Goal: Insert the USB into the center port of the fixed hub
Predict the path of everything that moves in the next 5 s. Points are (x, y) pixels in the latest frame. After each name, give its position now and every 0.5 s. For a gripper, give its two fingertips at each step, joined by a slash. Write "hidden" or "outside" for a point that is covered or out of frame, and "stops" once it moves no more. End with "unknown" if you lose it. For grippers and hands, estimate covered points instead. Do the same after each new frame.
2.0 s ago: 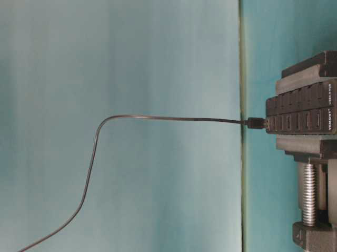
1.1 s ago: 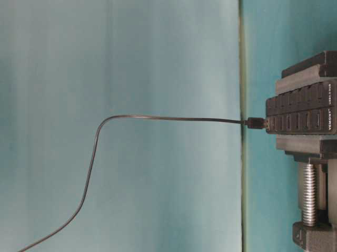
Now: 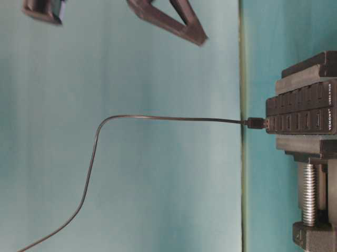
robot's right gripper: (205, 42)/(205, 42) (230, 75)/(230, 75) (231, 91)/(231, 91) (236, 102)/(236, 102) (241, 109)/(240, 109) (240, 116)/(231, 114) (249, 123)/(227, 117) (254, 133)/(232, 126) (258, 133)/(236, 127) (254, 131)/(248, 129) (253, 132)/(250, 131)

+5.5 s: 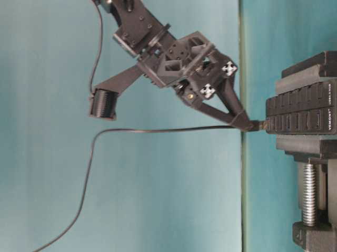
black USB plug with cable: (253, 125) (226, 124) (213, 124) (217, 125) (225, 125) (250, 125) (266, 124) (273, 123) (276, 123) stops
robot's right gripper: (248, 134)/(245, 133) (217, 130)/(215, 129) (204, 130)/(202, 129) (206, 131)/(204, 130) (208, 132)/(207, 131) (242, 133)/(239, 133) (256, 134)/(253, 133) (263, 132)/(260, 131) (270, 132)/(266, 131) (273, 132)/(269, 132) (278, 130)/(275, 130)

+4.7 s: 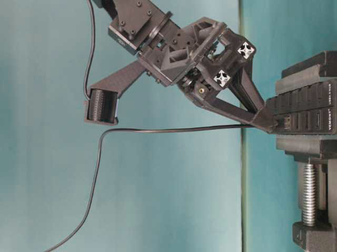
robot's right gripper: (276, 132)/(272, 132) (281, 128)/(277, 128) (285, 125)/(281, 125) (292, 122)/(288, 122) (294, 121)/(290, 121) (293, 126)/(281, 125) (303, 127)/(273, 124) (302, 127)/(271, 124) (269, 112)/(244, 112) (233, 90)/(214, 92) (213, 64)/(198, 70)

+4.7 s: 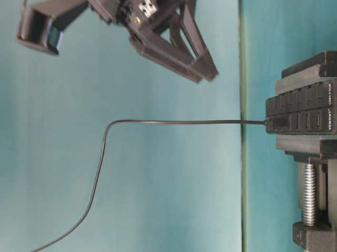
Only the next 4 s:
robot's right gripper: (220, 80)/(204, 84) (209, 59)/(195, 66) (207, 59)/(193, 67) (209, 58)/(195, 65) (210, 57)/(195, 65) (212, 55)/(197, 64) stops

